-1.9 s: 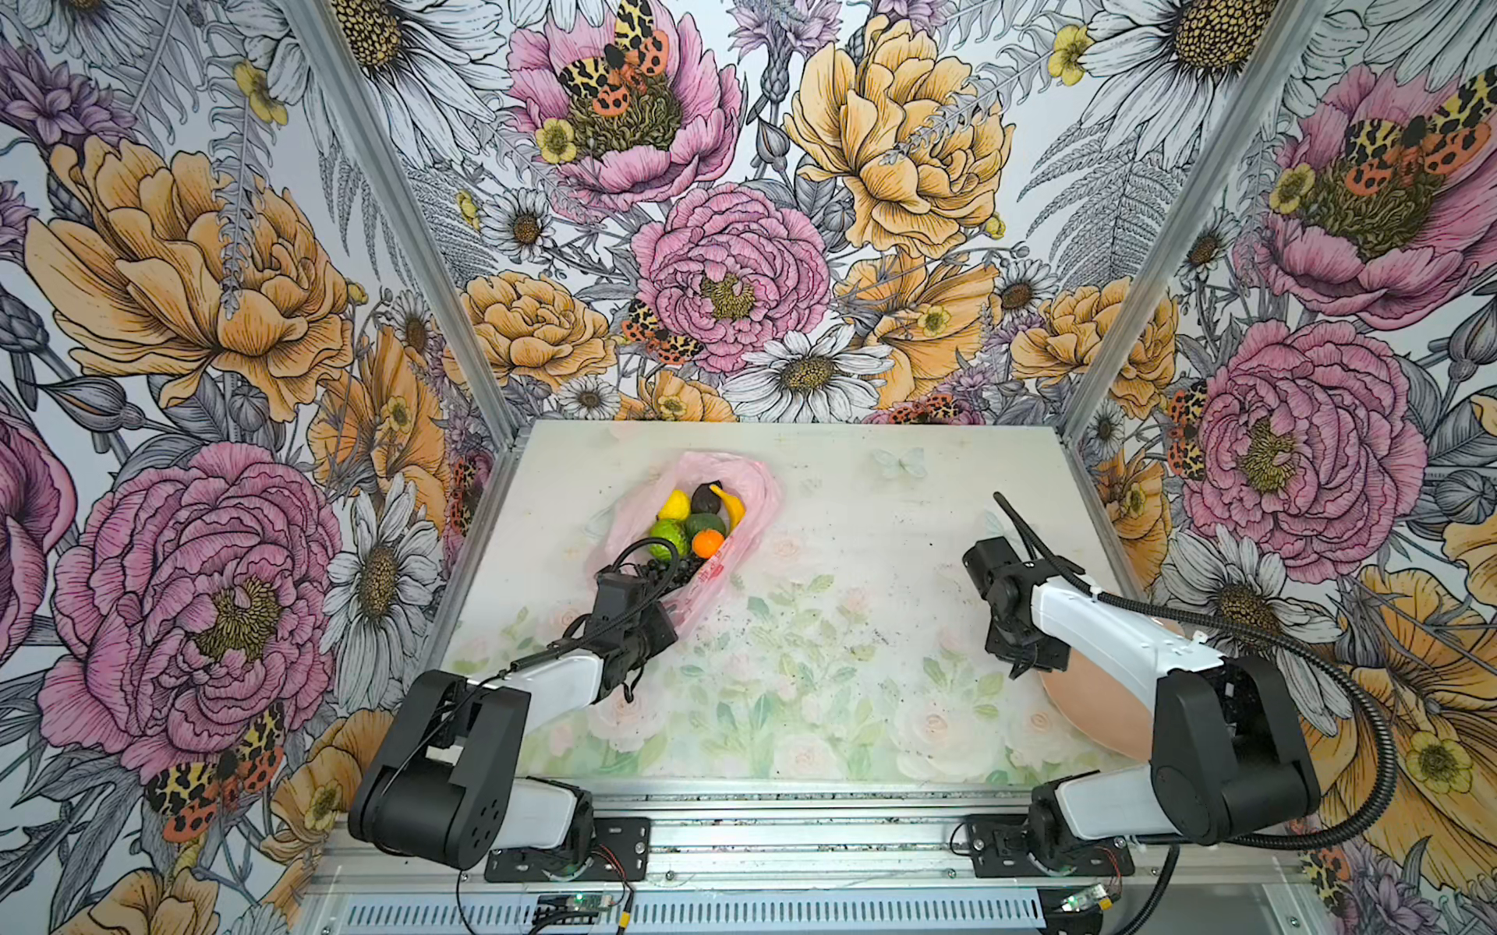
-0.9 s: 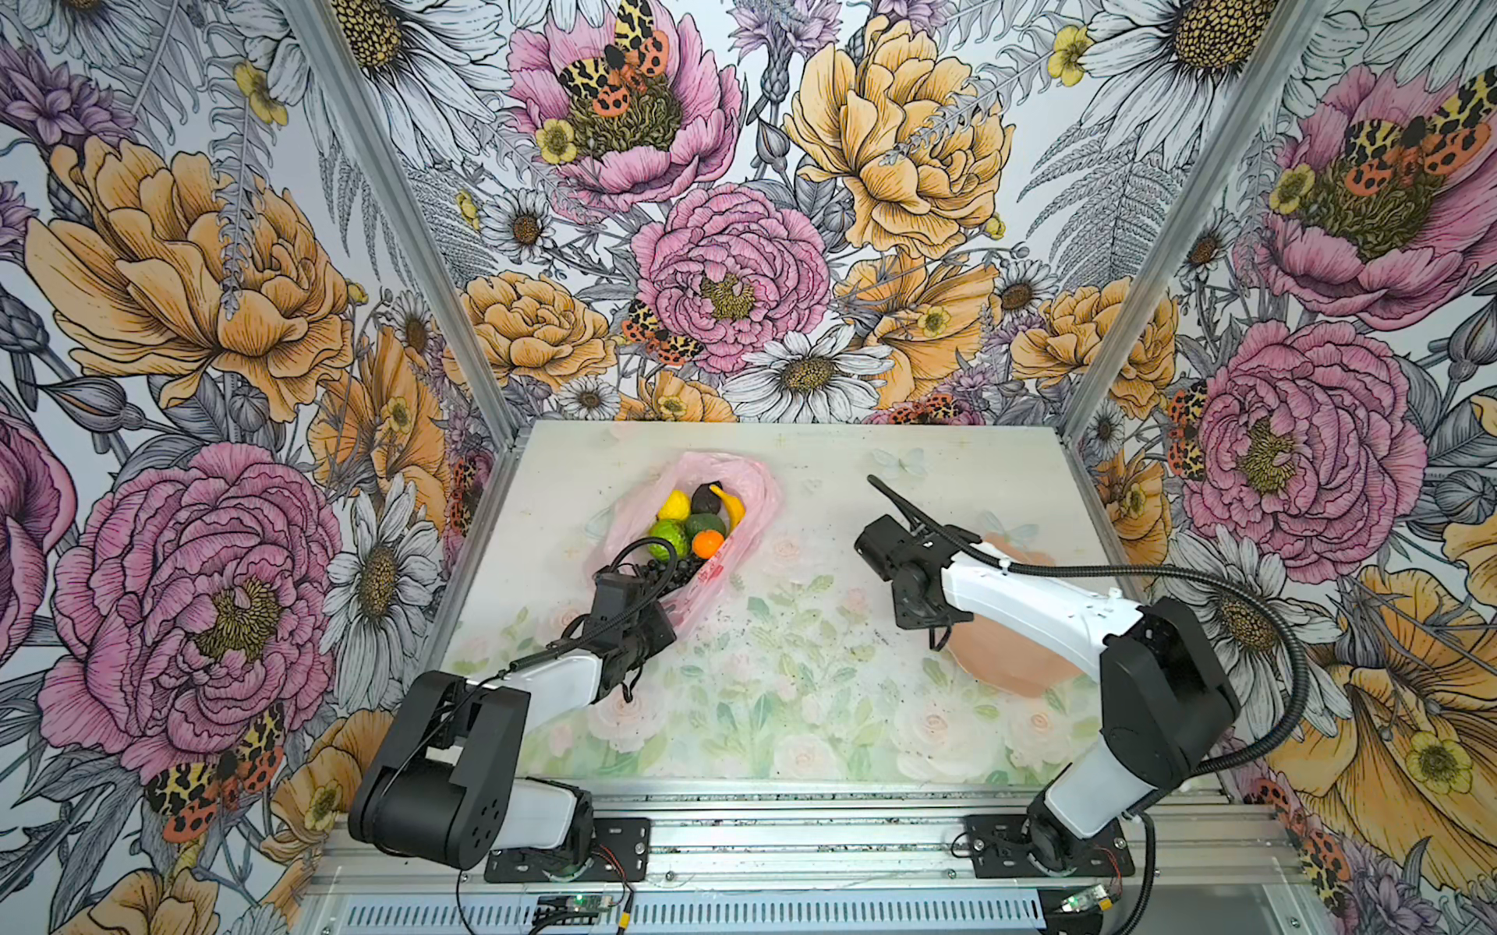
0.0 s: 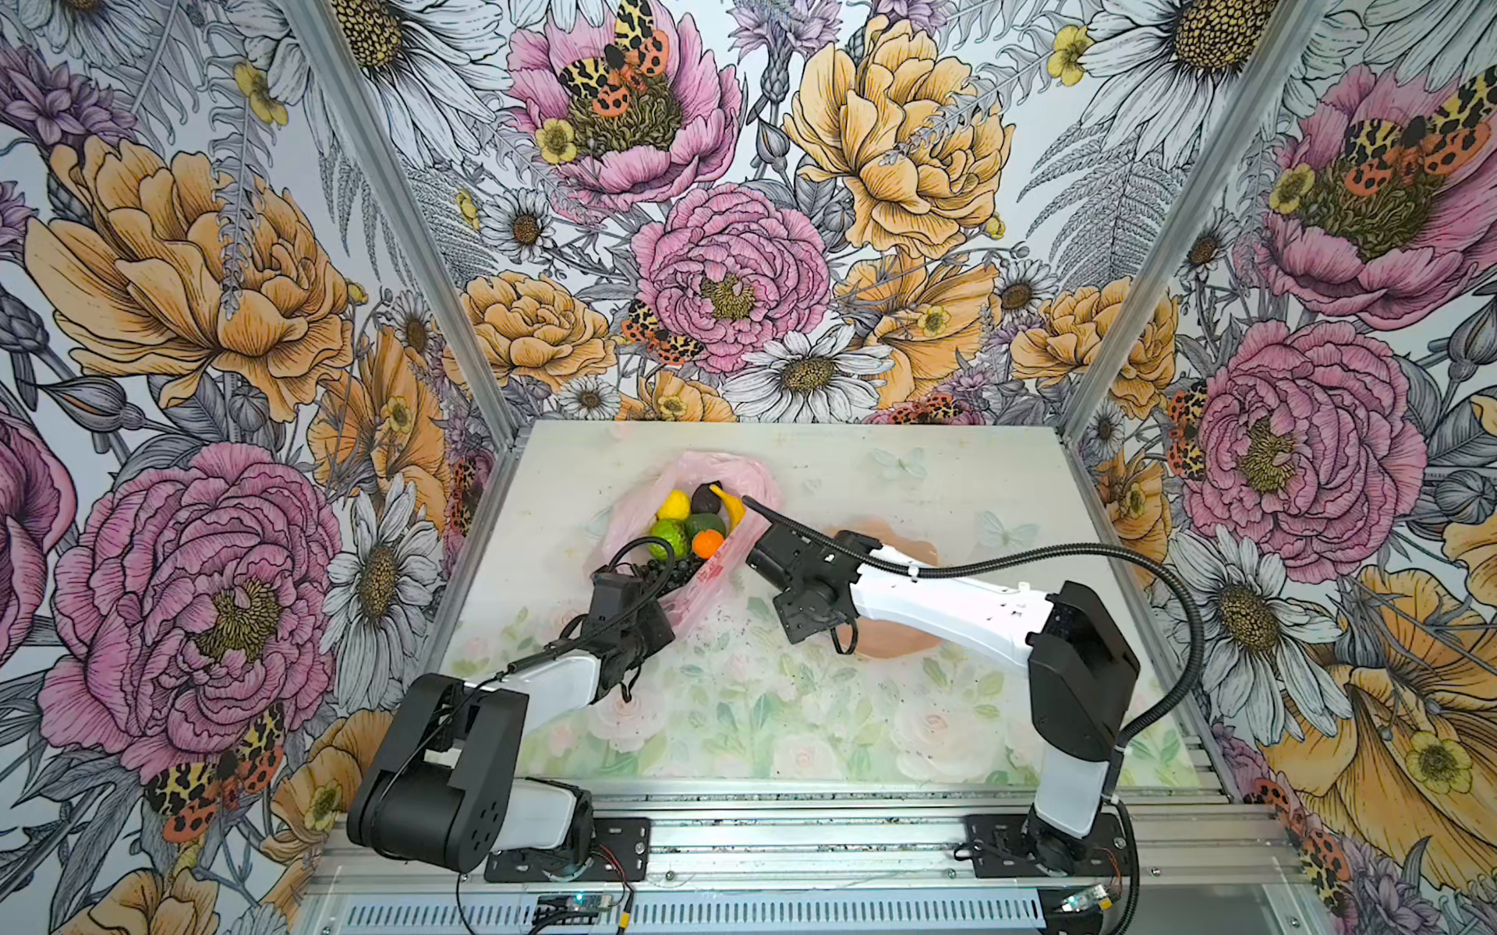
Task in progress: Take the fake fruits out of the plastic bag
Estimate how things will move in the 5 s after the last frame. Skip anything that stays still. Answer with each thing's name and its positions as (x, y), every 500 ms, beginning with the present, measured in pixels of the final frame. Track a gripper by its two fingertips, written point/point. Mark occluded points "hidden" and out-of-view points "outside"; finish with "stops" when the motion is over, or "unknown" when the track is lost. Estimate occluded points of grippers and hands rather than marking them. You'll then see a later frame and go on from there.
peach scalloped bowl: (875, 587) (872, 589) (862, 586) (851, 582) stops
pink plastic bag: (692, 533) (692, 533) (692, 549) (692, 565) (693, 578) (694, 584) (688, 587) (674, 587) stops
bright green round fruit: (669, 540) (669, 540) (672, 549) (674, 558) (676, 566) (673, 566) (671, 566) (670, 567) (665, 573) stops
dark green avocado: (704, 526) (704, 526) (707, 534) (709, 543) (711, 550) (709, 551) (708, 552) (706, 555) (701, 558) (697, 561) hidden
dark brown fruit: (706, 500) (706, 500) (708, 508) (710, 515) (711, 522) (711, 523) (710, 524) (705, 527) (696, 531) (688, 535) hidden
yellow lemon: (676, 507) (676, 507) (680, 516) (684, 524) (687, 531) (685, 531) (681, 531) (674, 532) (665, 538) (655, 545) (653, 549)
small orange: (706, 542) (706, 542) (710, 551) (713, 561) (716, 568) (716, 568) (715, 570) (713, 573) (710, 577) (706, 580) hidden
yellow banana: (730, 514) (730, 514) (731, 529) (731, 544) (732, 556) (732, 556) (731, 559) (727, 566) stops
dark grape bunch: (671, 573) (671, 573) (675, 582) (678, 591) (680, 599) (676, 602) (671, 605) (666, 609) (663, 614) (660, 619) (655, 624)
robot's left gripper: (661, 626)/(661, 626) (665, 627)/(665, 627) (665, 628)/(665, 628) (681, 659)/(681, 659) (675, 689)/(676, 688) (614, 667)/(661, 632) (600, 596)/(657, 568) (589, 592)/(615, 576) (569, 614)/(574, 609) (581, 613)/(586, 609) (588, 612)/(593, 609)
robot's right gripper: (798, 619)/(838, 600) (931, 571)/(987, 588) (914, 583)/(953, 606) (882, 565)/(915, 585) (868, 553)/(904, 573) (893, 536)/(940, 554) (764, 527)/(810, 527) (690, 563)/(729, 559) (706, 602)/(744, 596) (691, 593)/(729, 584) (636, 580)/(672, 570)

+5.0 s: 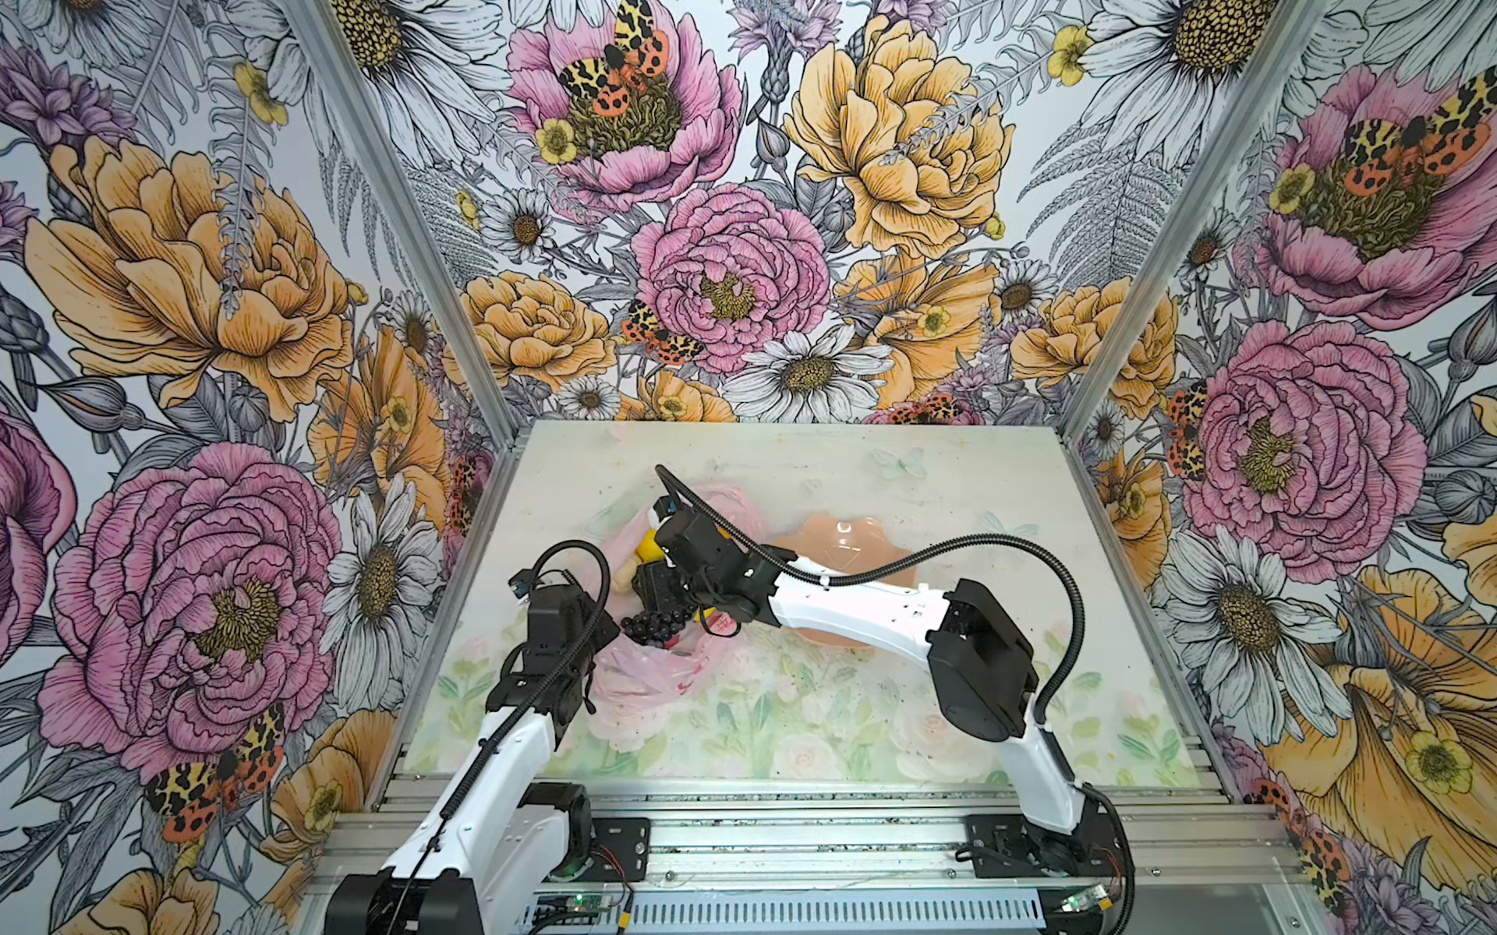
bright green round fruit: (657, 582) (653, 580) (650, 581) (648, 582) (643, 577) (662, 561) (778, 552) (821, 556) (825, 564) stops
robot's right gripper: (636, 580)/(672, 570) (631, 576)/(671, 567) (633, 583)/(677, 571) (637, 588)/(676, 577) (624, 588)/(662, 577) (650, 570)/(689, 559) (762, 558)/(800, 558) (810, 559)/(845, 568) (804, 559)/(835, 572) (814, 567)/(843, 583) (816, 568)/(848, 586)

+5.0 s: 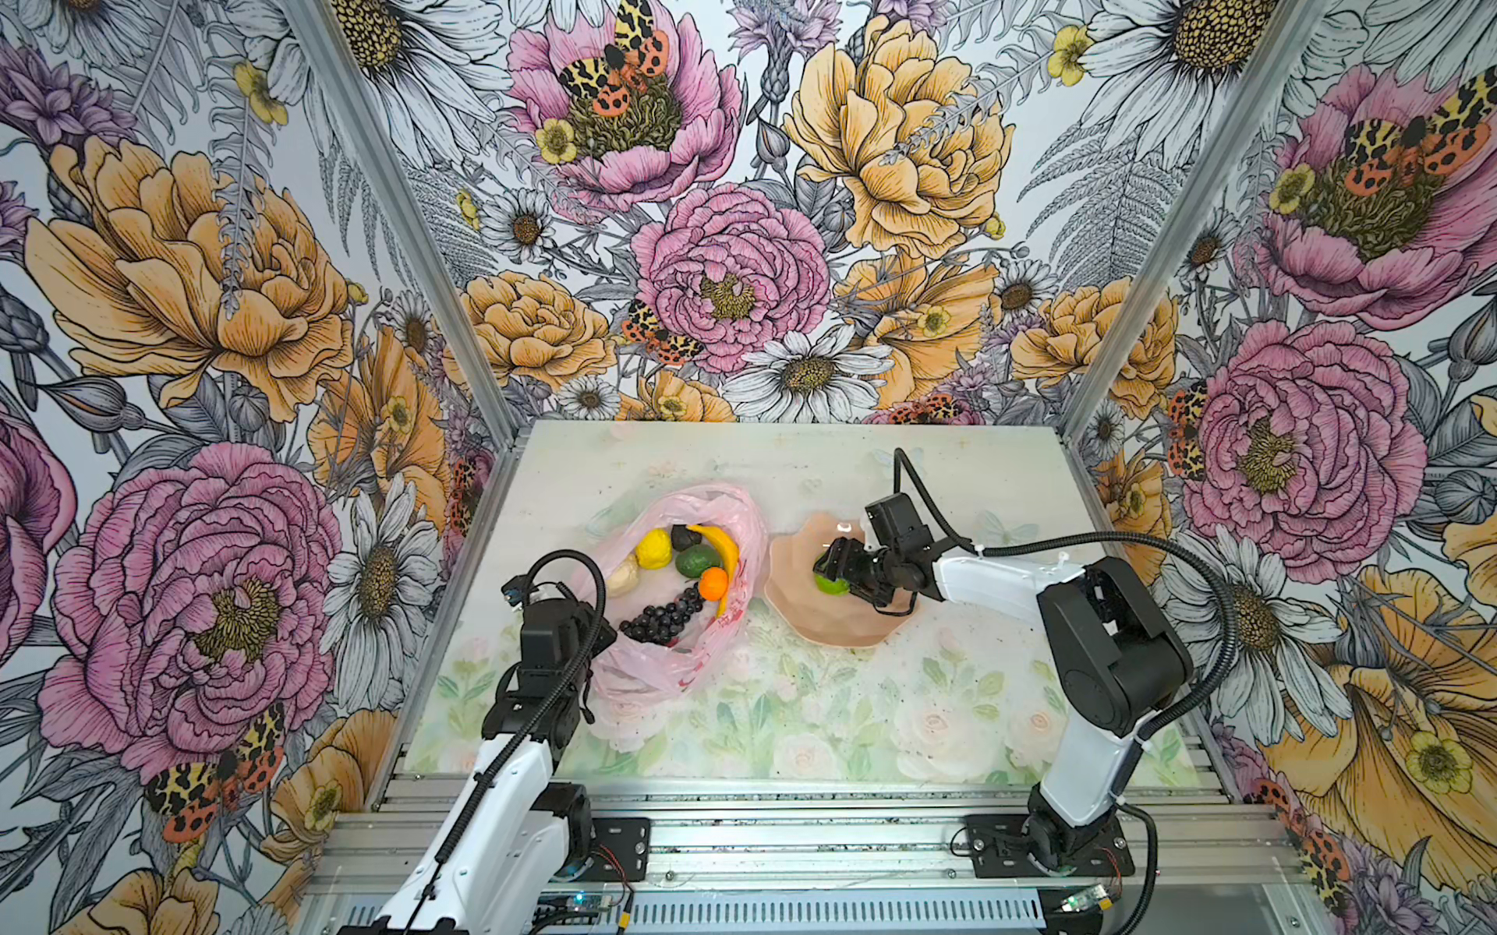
robot's right gripper: (816, 568)/(848, 586) (822, 569)/(857, 590) (828, 559)/(864, 581) (768, 559)/(805, 569) (688, 569)/(724, 568) (682, 550)/(716, 549) (676, 551)/(710, 549) (668, 567)/(709, 563) (670, 569)/(708, 565) (672, 562)/(705, 558) (680, 541)/(713, 537)

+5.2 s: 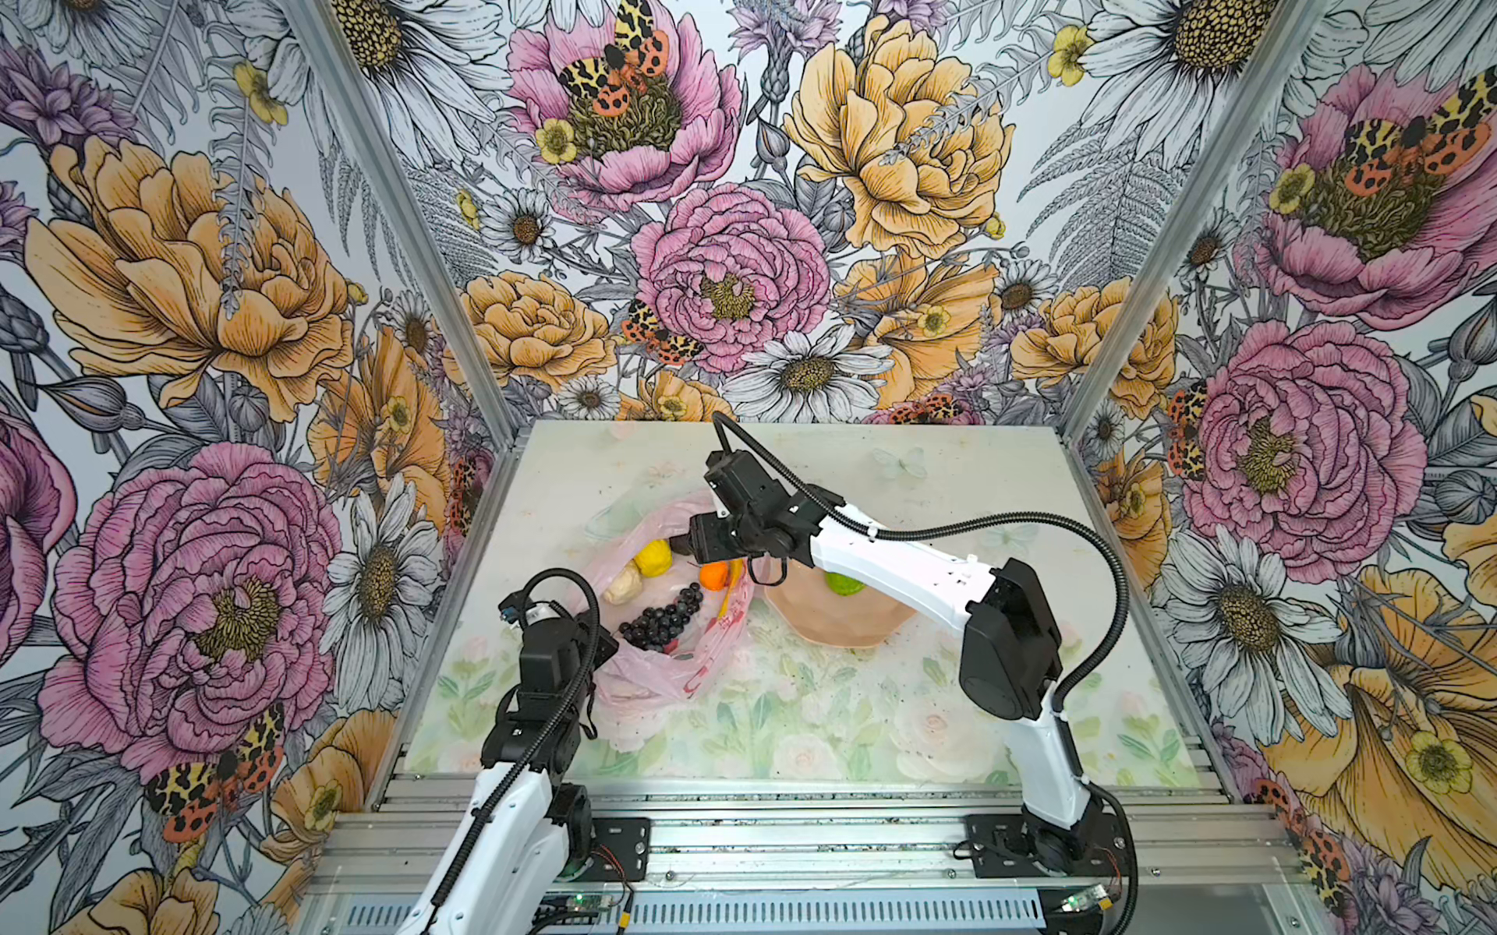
dark green avocado: (711, 542) (772, 575) (820, 593) (851, 595) (874, 595) (868, 589) (865, 587) (865, 588) (865, 589) hidden hidden
robot's left gripper: (589, 617)/(593, 613) (589, 617)/(593, 613) (592, 616)/(596, 613) (592, 616)/(597, 613) (592, 616)/(597, 612) (594, 616)/(598, 612) (594, 616)/(598, 612) (598, 618)/(603, 614) (608, 640)/(608, 640) (595, 656)/(595, 656) (594, 641)/(594, 641)
robot's right gripper: (689, 541)/(724, 535) (750, 565)/(785, 557) (828, 614)/(865, 610) (868, 608)/(904, 607) (864, 593)/(901, 594) (853, 587)/(892, 588) (851, 585)/(892, 586) (844, 573)/(889, 575) (784, 561)/(829, 558) (682, 589)/(722, 576) (668, 566)/(698, 560)

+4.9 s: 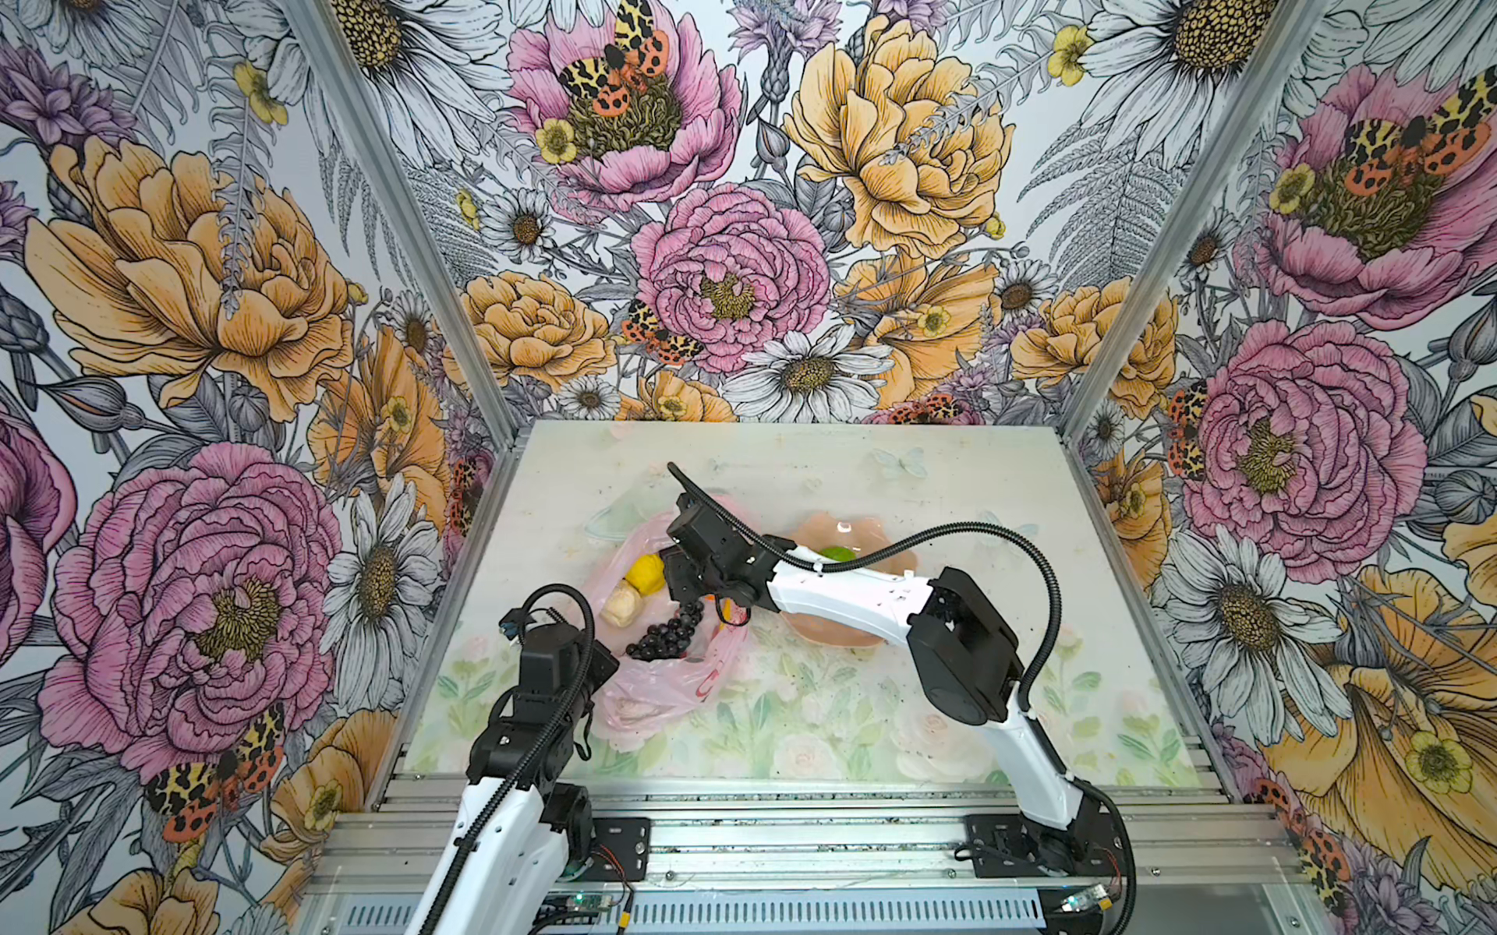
dark brown fruit: (674, 556) (674, 556) (674, 556) (674, 556) (674, 556) (676, 554) (681, 555) (707, 562) (778, 591) (828, 613) (840, 616)
robot's left gripper: (593, 644)/(593, 644) (595, 633)/(595, 633) (596, 633)/(596, 633) (596, 633)/(596, 633) (596, 632)/(596, 632) (602, 627)/(602, 627) (603, 618)/(603, 618) stops
robot's right gripper: (667, 571)/(699, 564) (668, 552)/(696, 550) (662, 549)/(695, 549) (661, 546)/(692, 548) (660, 546)/(688, 548) (662, 550)/(691, 551) (663, 560)/(692, 559) (690, 561)/(721, 555) (767, 593)/(798, 586) (818, 623)/(849, 614) (831, 632)/(862, 622)

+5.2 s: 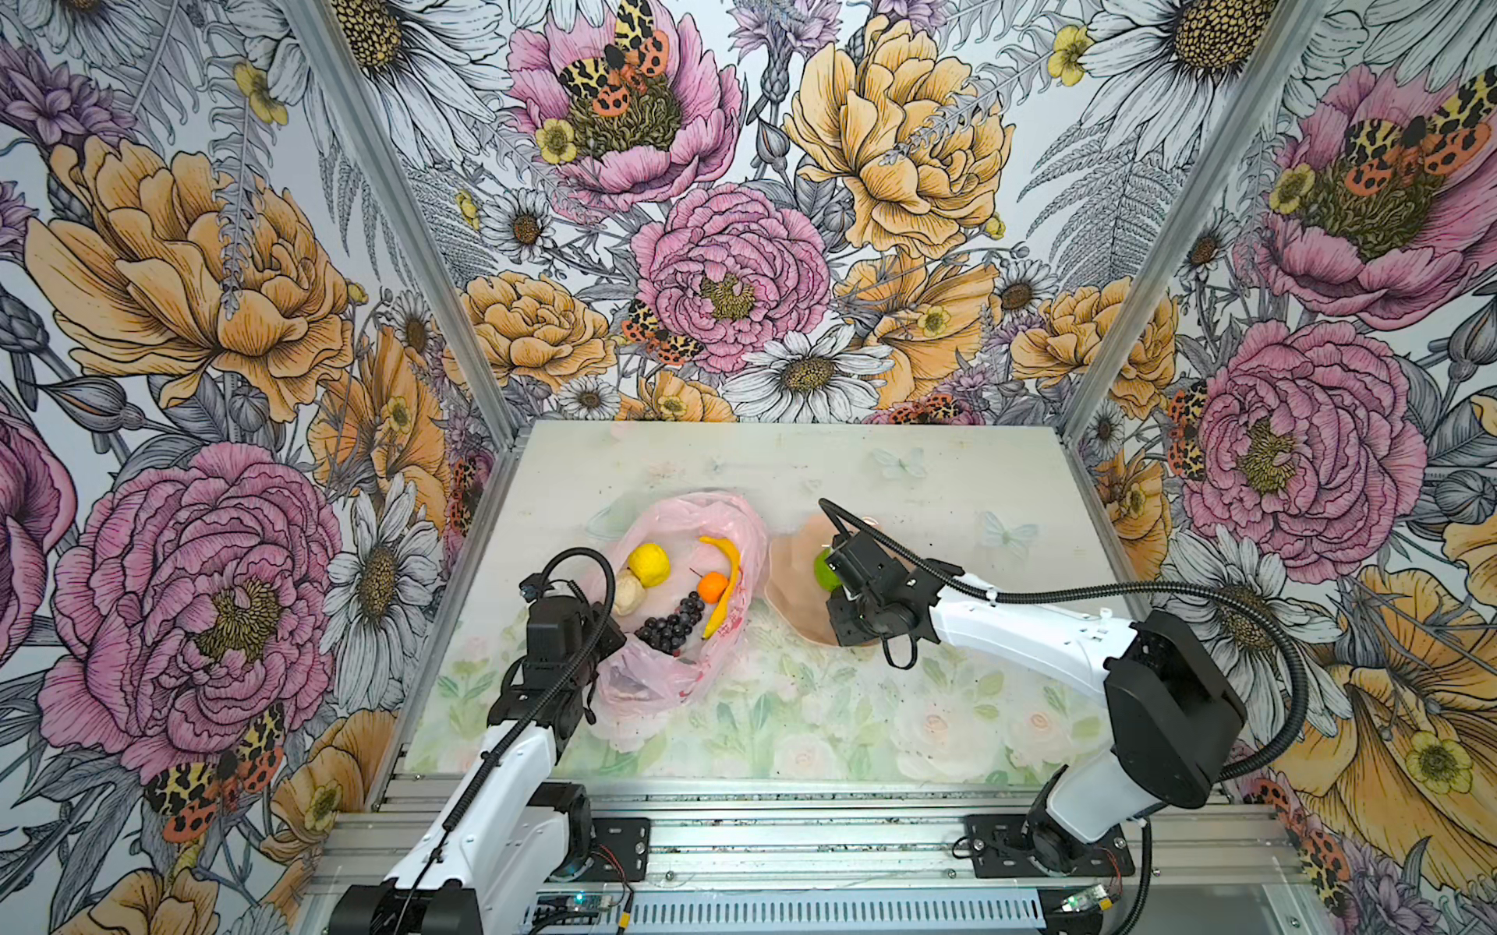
robot's left gripper: (603, 613)/(603, 613) (603, 613)/(603, 613) (603, 612)/(603, 612) (606, 612)/(606, 612) (605, 633)/(605, 633) (590, 649)/(590, 649) stops
robot's right gripper: (834, 624)/(864, 614) (828, 620)/(860, 609) (829, 618)/(866, 605) (844, 610)/(879, 599) (833, 600)/(870, 593) (725, 575)/(761, 564) (648, 585)/(688, 571) (630, 564)/(671, 551) (619, 568)/(663, 555) (650, 568)/(683, 562) (658, 569)/(690, 564)

